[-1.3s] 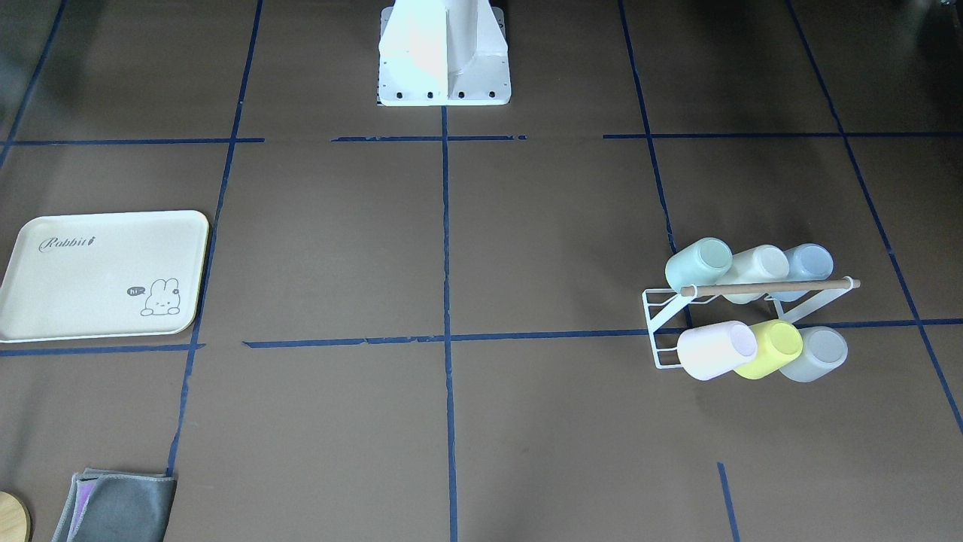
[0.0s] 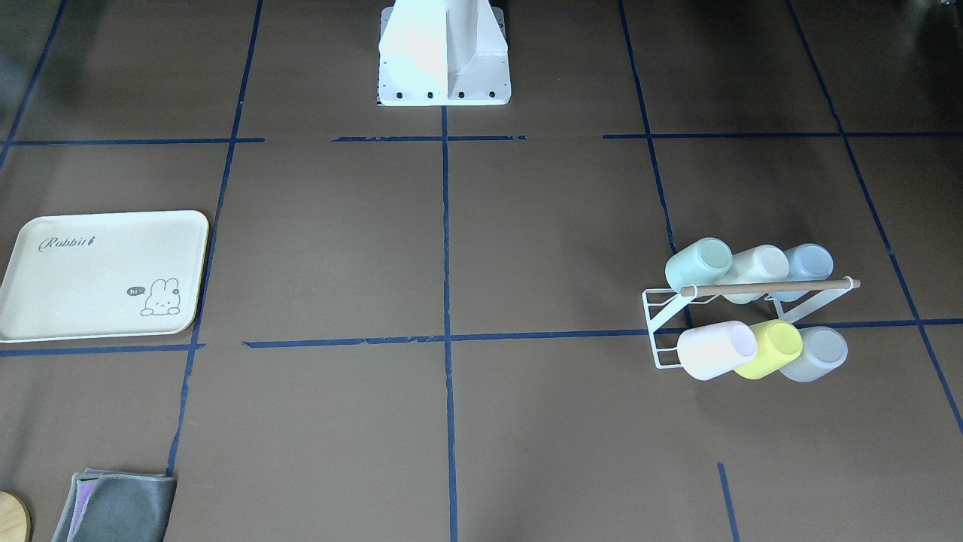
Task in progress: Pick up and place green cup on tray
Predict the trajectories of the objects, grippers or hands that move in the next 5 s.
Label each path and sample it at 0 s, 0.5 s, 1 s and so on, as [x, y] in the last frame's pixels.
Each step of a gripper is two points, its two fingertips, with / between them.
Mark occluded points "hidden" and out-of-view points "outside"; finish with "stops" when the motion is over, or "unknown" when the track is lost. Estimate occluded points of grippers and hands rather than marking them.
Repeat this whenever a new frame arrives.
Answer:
robot's right gripper: outside outside outside outside outside [21, 238]/outside [39, 239]/outside [50, 244]/[1, 243] [52, 245]/[12, 244] stops

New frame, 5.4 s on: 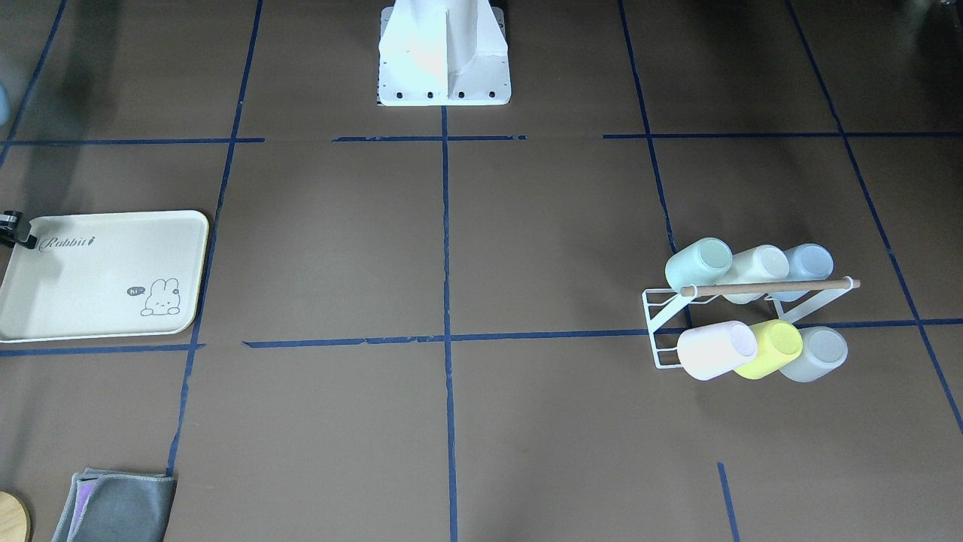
white rabbit tray: [104, 275] [103, 283] [116, 289] [139, 294] [161, 299] [256, 289] [368, 276] [427, 261] [438, 249] stops
robot's right gripper: [44, 244]/[21, 243] [35, 244]/[32, 244] [25, 247]/[22, 247] [25, 240]/[23, 241] [62, 250]/[60, 250] [187, 253]/[185, 253] [302, 233]/[300, 234] [350, 213]/[348, 214] [357, 206]/[354, 206] [358, 201]/[355, 202] [368, 194]/[340, 200]

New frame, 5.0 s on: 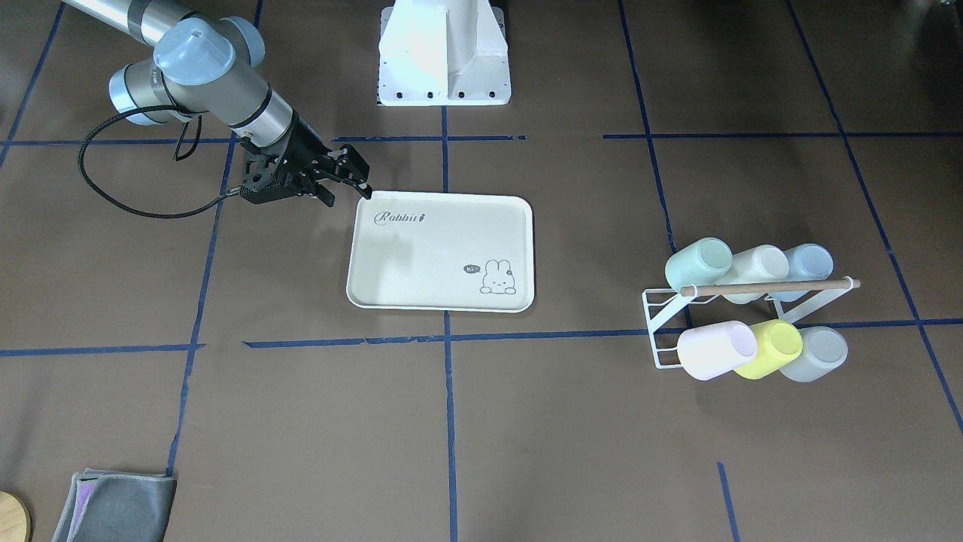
robot's left gripper: outside outside outside outside/[954, 113] outside/[886, 128] [935, 161]/[848, 141] [873, 168]/[817, 150] [790, 173]/[766, 151] [746, 190]/[753, 164] [707, 205]/[737, 173] [689, 222]/[725, 188]
robot's right gripper: [368, 194]/[339, 200] [346, 210]/[302, 216] [285, 223]/[232, 227] [195, 226]/[136, 233] [96, 224]/[34, 233] [16, 227]/outside outside outside stops

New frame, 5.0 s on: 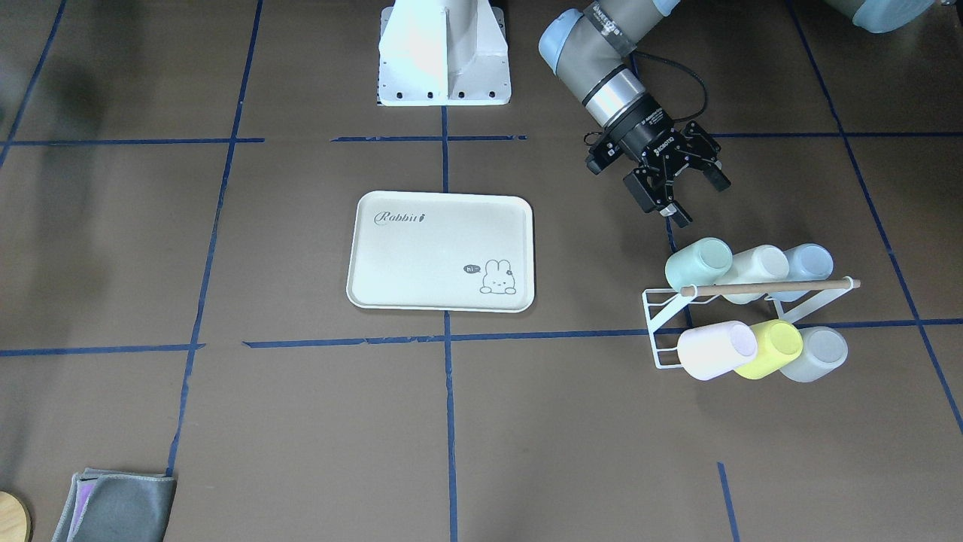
robot's left gripper: [689, 223]/[725, 189] [679, 237]/[717, 203] [664, 246]/[701, 212] [661, 261]/[698, 228] [672, 277]/[708, 243] [682, 284]/[717, 249] [689, 288]/[723, 253] [687, 293]/[721, 258] [691, 294]/[724, 259] [701, 297]/[732, 264] [709, 296]/[735, 270]

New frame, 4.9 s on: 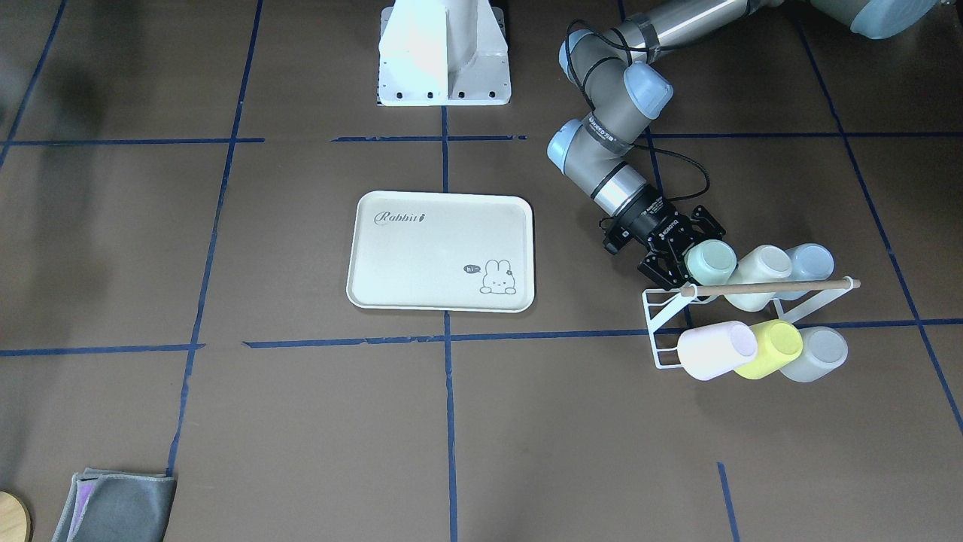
pale green cup: [709, 265] [711, 259] [713, 253] [716, 245] [725, 226] [734, 183] [688, 179] [641, 176] [595, 181] [550, 190] [511, 201]
robot's left gripper: [708, 296]/[733, 270] [713, 290]/[738, 264] [713, 284]/[738, 258] [715, 274]/[741, 247] [727, 256]/[755, 230] [735, 211]/[762, 190] [702, 202]/[706, 189] [655, 199]/[638, 189] [594, 208]/[565, 199] [547, 221]/[513, 210] [520, 230]/[484, 216]

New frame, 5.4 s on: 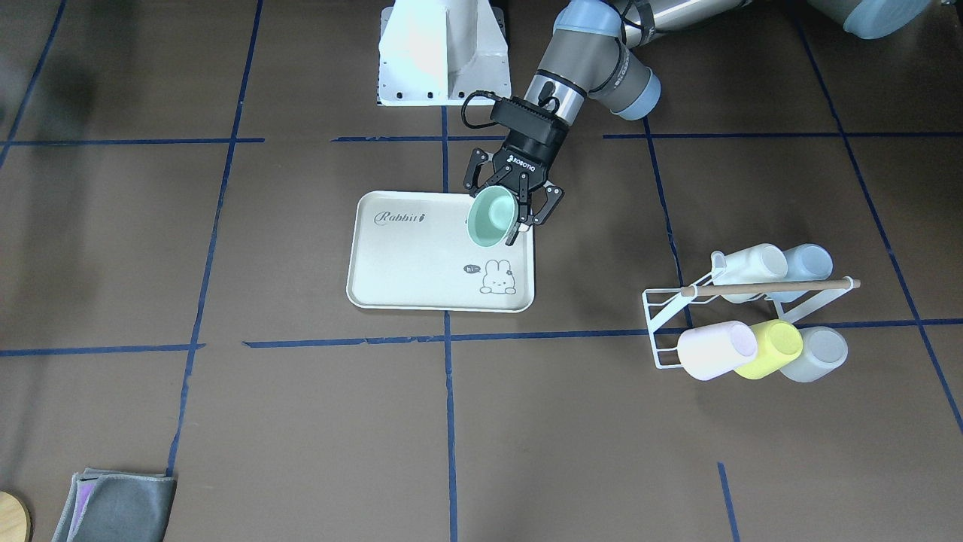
pale green cup: [495, 215] [481, 223] [466, 231] [452, 237] [445, 240] [441, 242] [440, 244] [441, 247] stops
robot's left gripper: [504, 243]/[469, 225] [499, 255]/[465, 237] [475, 256]/[442, 237] [457, 264]/[424, 246] [449, 266]/[416, 248] [447, 268]/[414, 250] [448, 268]/[414, 249] [458, 270]/[417, 248] [456, 264]/[410, 238] [432, 234]/[385, 205] [452, 220]/[400, 189]

